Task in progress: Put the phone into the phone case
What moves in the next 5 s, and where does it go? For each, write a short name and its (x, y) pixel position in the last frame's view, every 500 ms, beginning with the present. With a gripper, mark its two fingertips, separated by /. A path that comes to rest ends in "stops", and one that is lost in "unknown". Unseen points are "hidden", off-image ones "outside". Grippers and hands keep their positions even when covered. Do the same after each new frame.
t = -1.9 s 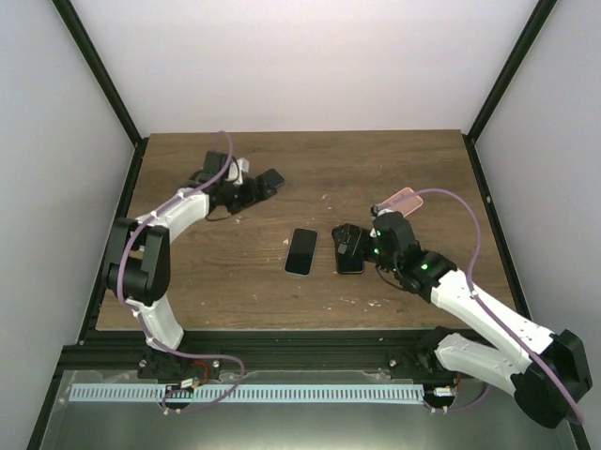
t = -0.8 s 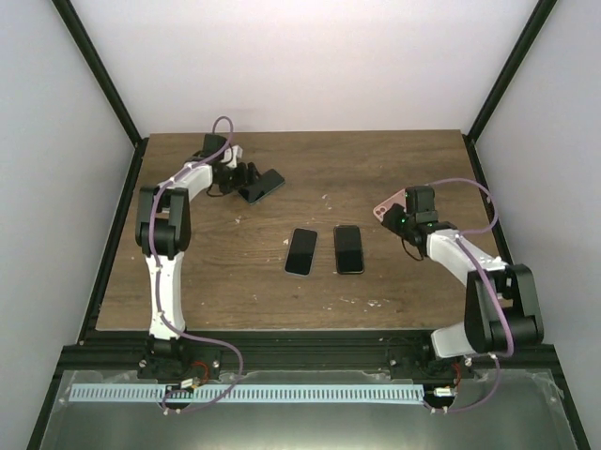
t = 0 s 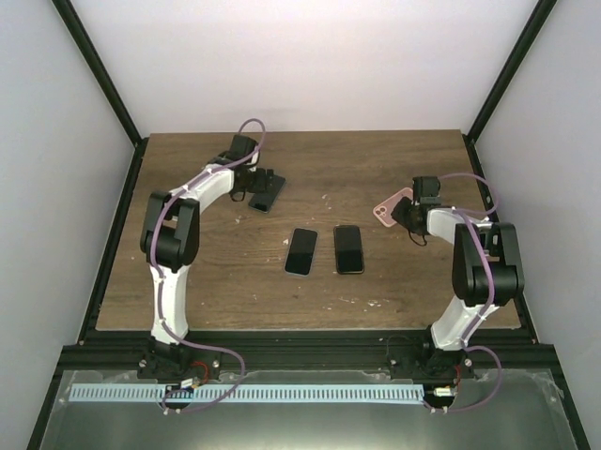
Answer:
black phone: (268, 192) (268, 192) (269, 192) (273, 194) (278, 196) (277, 196) (276, 197) (266, 205) (245, 200) (239, 211) (244, 225)
pink phone case: (394, 206) (394, 206) (393, 205) (393, 204) (391, 206) (390, 207) (387, 208) (350, 210) (290, 226) (269, 239) (264, 244)
robot's left gripper: (243, 185)/(270, 184) (246, 192)/(274, 194) (249, 189)/(276, 192) (256, 188)/(282, 193) (265, 190)/(290, 197) (266, 190)/(291, 198) (268, 191)/(288, 199) (258, 201)/(279, 206) (233, 197)/(257, 197) (225, 209)/(248, 205) (236, 230)/(257, 223)
robot's right gripper: (398, 213)/(406, 218) (399, 214)/(404, 218) (400, 216)/(402, 217) (401, 217)/(401, 217) (399, 218)/(399, 218) (398, 219)/(398, 219) (398, 216)/(398, 216) (365, 222)/(365, 222) (298, 237)/(298, 237) (274, 245)/(275, 245) (274, 249)/(288, 254)

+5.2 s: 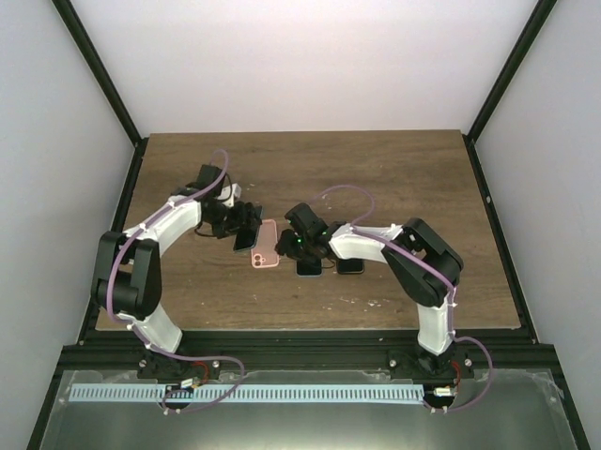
black phone: (248, 229) (255, 232) (258, 235) (262, 236) (265, 239) (263, 239) (266, 241) (272, 245) (273, 248) (279, 249) (286, 250)
pink phone case: (265, 244) (265, 244) (265, 244) (265, 244) (264, 244) (263, 244) (266, 245) (272, 250) (274, 250) (279, 252) (286, 253)
robot's left gripper: (239, 230)/(259, 222) (247, 234)/(266, 224) (250, 238)/(269, 227) (253, 240)/(271, 228) (243, 234)/(263, 222) (244, 238)/(257, 230) (251, 235)/(262, 228) (262, 243)/(272, 237) (263, 251)/(273, 244) (266, 254)/(275, 248) (262, 248)/(270, 242)
robot's right gripper: (277, 248)/(291, 253) (276, 243)/(288, 246) (264, 243)/(272, 246) (268, 246)/(270, 247) (271, 249)/(272, 250) (270, 250)/(271, 250) (272, 251)/(273, 251) (279, 258)/(281, 258) (279, 260)/(281, 261) (282, 263)/(289, 266) (289, 258)/(300, 261)

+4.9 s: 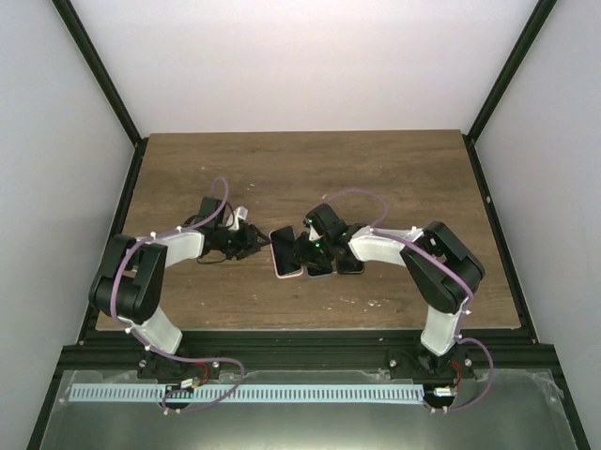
black phone: (285, 250) (286, 251) (284, 251) (284, 251) (283, 251) (280, 252) (280, 252) (279, 252) (275, 256) (272, 260) (273, 264)
pink phone case: (285, 253) (286, 254) (284, 253) (284, 253) (283, 253) (281, 254) (281, 254) (280, 254) (276, 257) (273, 262) (273, 265)
robot's left gripper: (261, 247)/(270, 241) (264, 249)/(272, 243) (262, 251)/(270, 245) (262, 252)/(268, 247) (262, 252)/(269, 246) (262, 253)/(267, 249) (263, 252)/(268, 249) (263, 252)/(268, 248) (264, 255)/(267, 251) (266, 260)/(273, 255) (264, 266)/(270, 262)
robot's right gripper: (289, 258)/(299, 261) (292, 255)/(305, 257) (291, 253)/(295, 253) (282, 251)/(291, 252) (288, 246)/(298, 246) (281, 250)/(284, 250) (283, 243)/(298, 244) (275, 246)/(291, 247) (272, 247)/(285, 252) (273, 251)/(284, 258) (271, 250)/(281, 256)

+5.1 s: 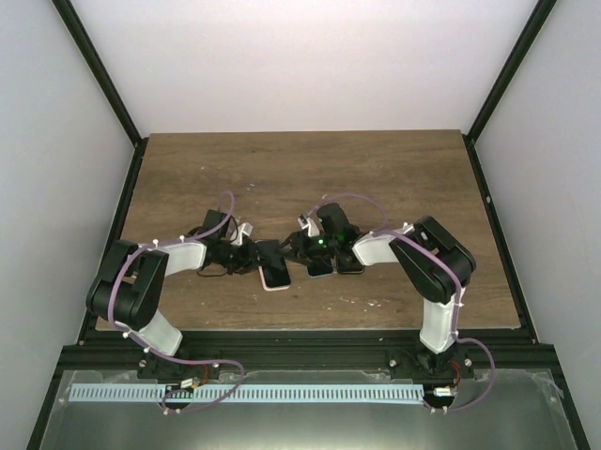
black phone: (273, 264) (274, 264) (275, 263) (280, 258) (285, 238) (289, 230) (288, 231) (288, 231) (289, 235) (288, 241) (286, 246)
pink phone case: (273, 265) (274, 265) (275, 264) (280, 259) (285, 238) (289, 230) (288, 231) (288, 231) (289, 235) (288, 241) (286, 246)
robot's left gripper: (266, 264)/(270, 261) (268, 262)/(272, 260) (271, 260)/(273, 259) (276, 255)/(278, 254) (281, 230)/(282, 229) (284, 224)/(283, 223) (285, 226)/(284, 224) (287, 229)/(286, 227) (288, 234)/(288, 232) (287, 241)/(286, 241) (285, 247)/(285, 247)
robot's right gripper: (276, 252)/(284, 256) (286, 255)/(292, 257) (284, 259)/(286, 260) (300, 245)/(308, 249) (305, 246)/(311, 249) (305, 245)/(305, 247) (304, 246)/(303, 247) (304, 245)/(303, 246) (303, 249)/(303, 250) (302, 241)/(304, 243) (298, 227)/(299, 227)

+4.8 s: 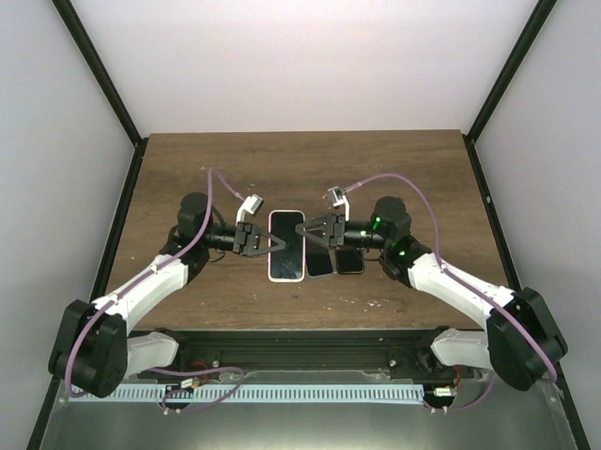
black phone: (286, 246) (286, 247) (291, 256) (292, 261) (293, 254) (294, 243) (295, 238) (294, 248) (280, 252) (273, 254) (275, 256)
pink phone case: (286, 246) (286, 247) (291, 256) (292, 261) (293, 254) (294, 243) (295, 238) (294, 248) (280, 252) (273, 255) (275, 257)
robot's left gripper: (285, 246)/(285, 245) (285, 244)/(285, 243) (285, 235)/(285, 235) (283, 235)/(284, 235) (277, 233)/(281, 232) (274, 251)/(278, 247) (278, 255)/(279, 254) (249, 231)/(269, 232) (226, 231)/(252, 235) stops
robot's right gripper: (297, 228)/(299, 230) (299, 228)/(299, 228) (302, 237)/(302, 237) (303, 242)/(303, 242) (304, 242)/(304, 243) (308, 227)/(308, 227) (310, 220)/(310, 221) (310, 235)/(311, 236) (282, 237)/(284, 237) (277, 238)/(279, 239) (279, 236)/(294, 240)

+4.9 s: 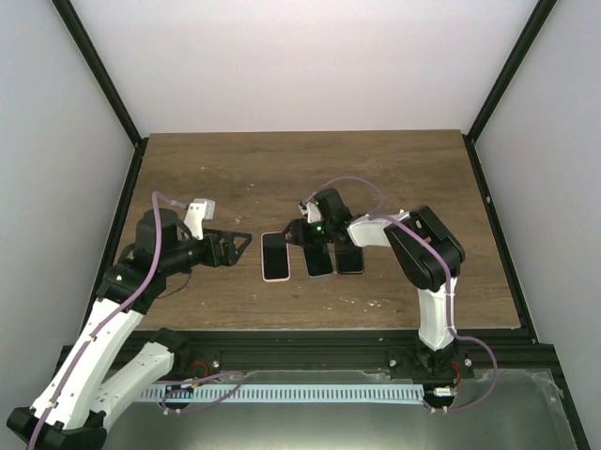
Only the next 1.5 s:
robot's left gripper: (224, 234)/(251, 237) (219, 231)/(248, 228) (220, 213)/(249, 209) (217, 204)/(246, 201)
robot's right gripper: (280, 238)/(292, 241) (292, 221)/(316, 223) (334, 210)/(362, 213) (361, 213)/(389, 218)

